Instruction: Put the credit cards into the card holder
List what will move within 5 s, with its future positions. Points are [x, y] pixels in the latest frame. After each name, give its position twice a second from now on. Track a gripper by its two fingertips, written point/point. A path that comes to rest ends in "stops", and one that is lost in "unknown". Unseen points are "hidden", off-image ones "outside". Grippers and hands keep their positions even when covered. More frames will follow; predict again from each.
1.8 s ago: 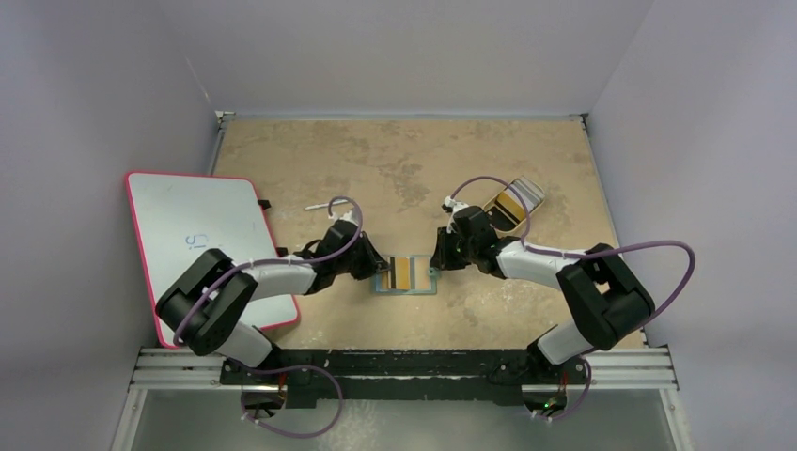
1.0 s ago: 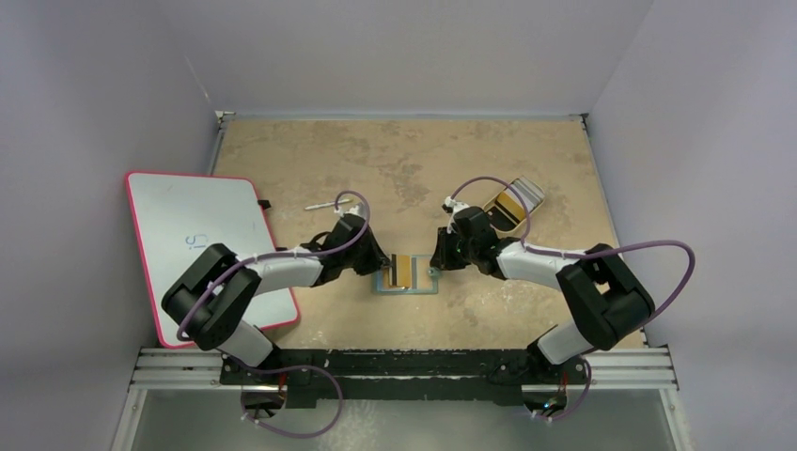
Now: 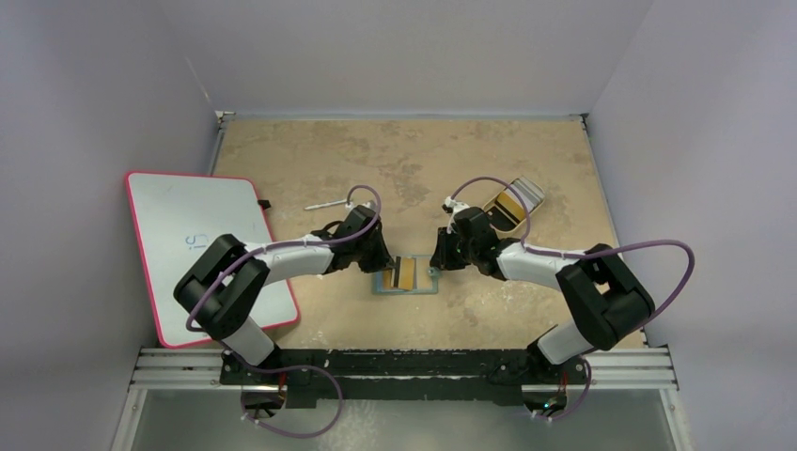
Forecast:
gold card with black stripe: [403, 273] [398, 275] [393, 277] [390, 279] stops
robot's left gripper: [393, 265]/[394, 265] [397, 264]/[398, 263] [402, 266]/[403, 266] [403, 269]/[408, 268] [409, 273]/[415, 271] [408, 271]/[417, 269] [391, 262]/[403, 259] [379, 273]/[392, 270] stops
robot's right gripper: [431, 262]/[434, 262] [430, 262]/[433, 262] [428, 264]/[430, 263] [427, 265]/[429, 266] [428, 264]/[430, 264] [429, 261]/[434, 261] [430, 263]/[435, 264] [424, 278]/[428, 278] stops

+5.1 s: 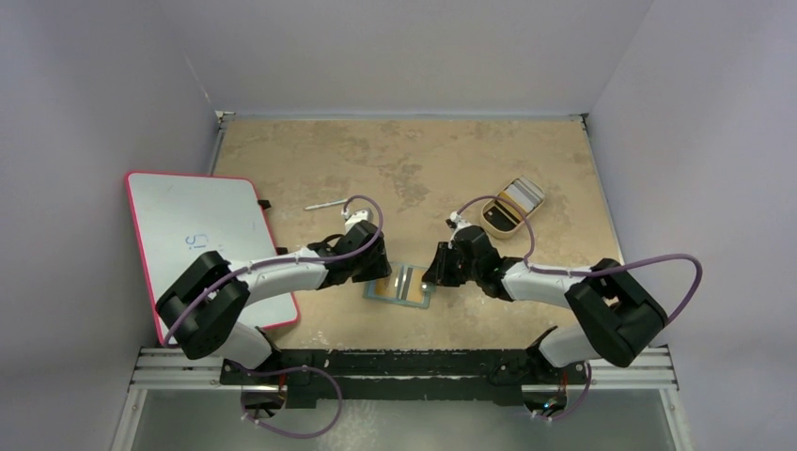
gold card with black stripe: [387, 283] [390, 283] [396, 282] [409, 283] stops
robot's left gripper: [375, 272]/[390, 270] [380, 272]/[395, 269] [392, 268]/[406, 265] [406, 267]/[418, 263] [388, 259]/[403, 257] [353, 237]/[378, 238] [329, 237]/[355, 239] stops
robot's right gripper: [423, 278]/[426, 278] [422, 276]/[425, 276] [421, 275]/[424, 275] [420, 275]/[424, 275] [435, 241]/[445, 241] [496, 191]/[515, 190] [510, 201]/[529, 197] [516, 202]/[530, 198] [519, 200]/[526, 199] [522, 200]/[525, 199] [520, 195]/[520, 195]

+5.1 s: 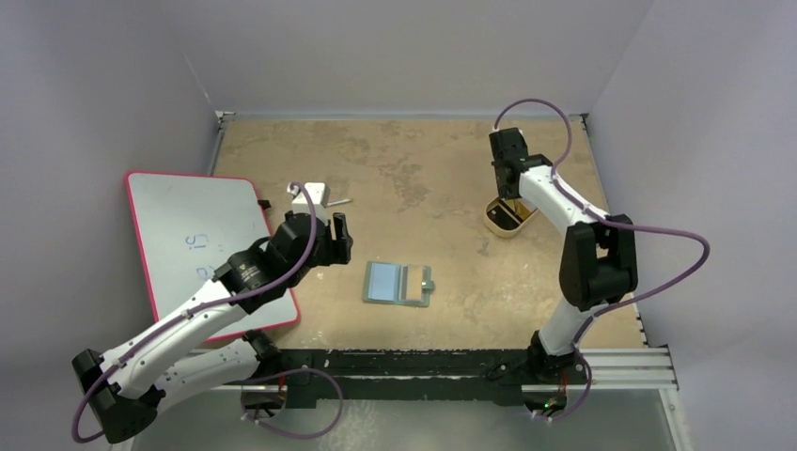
gold card with black stripe: [513, 207] [500, 195] [463, 212] [428, 245] [406, 270] [405, 274] [404, 278] [403, 282] [401, 284] [397, 280] [398, 276]
robot's left gripper: [324, 237]/[350, 239] [335, 244]/[356, 244] [356, 263]/[367, 263] [365, 280]/[371, 279] [368, 282]/[370, 282] [369, 285]/[371, 285] [370, 287]/[372, 287] [369, 287]/[372, 287] [369, 288]/[372, 287] [375, 287]/[379, 287] [368, 280]/[373, 280]
robot's right gripper: [518, 194]/[518, 194] [508, 186]/[508, 186] [463, 214]/[463, 214] [415, 254]/[415, 254] [411, 271]/[411, 271] [414, 273]/[414, 273] [410, 276]/[410, 276] [409, 278]/[409, 278] [407, 281]/[407, 281] [398, 274]/[398, 274] [398, 270]/[406, 271]

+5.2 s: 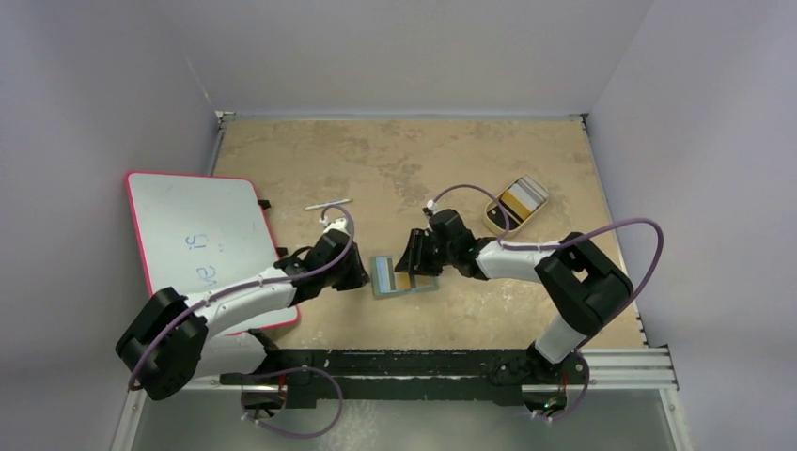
robot's left gripper: [363, 278]/[368, 278] [369, 283]/[371, 282] [370, 282]/[373, 282] [367, 271]/[372, 270] [353, 247]/[377, 246] [339, 252]/[365, 253] stops
robot's right gripper: [397, 268]/[408, 270] [391, 271]/[401, 272] [389, 273]/[397, 273] [391, 267]/[406, 266] [443, 209]/[463, 207] [503, 194]/[522, 190] [513, 201]/[531, 195] [518, 207]/[534, 200] [523, 203]/[534, 199] [527, 201]/[532, 199] [520, 196]/[520, 196]

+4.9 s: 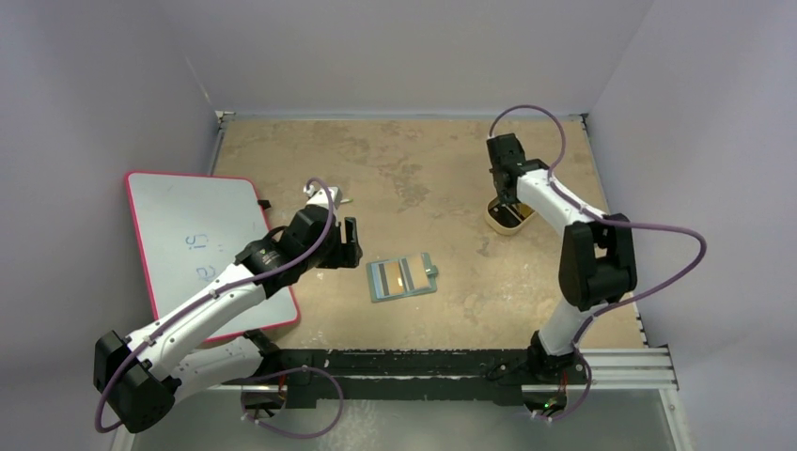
gold card with black stripe: [514, 204] [490, 179] [450, 199] [423, 216] [414, 227] [407, 238] [400, 254] [393, 269] [387, 273] [384, 278] [384, 282]
robot's left gripper: [333, 251]/[360, 252] [336, 249]/[362, 250] [356, 241]/[380, 239] [377, 224]/[395, 219] [398, 217]/[407, 214] [401, 220]/[401, 220] [390, 247]/[391, 247] [389, 257]/[390, 256] [383, 260]/[384, 260] [379, 263]/[380, 262] [378, 272]/[378, 271]
robot's right gripper: [520, 199]/[520, 199] [502, 180]/[502, 180] [454, 207]/[454, 207] [426, 224]/[426, 224] [421, 233]/[421, 233] [416, 238]/[417, 236] [420, 242]/[428, 242] [410, 260]/[420, 259] [406, 271]/[411, 271] [410, 265]/[420, 264] [415, 272]/[419, 272]

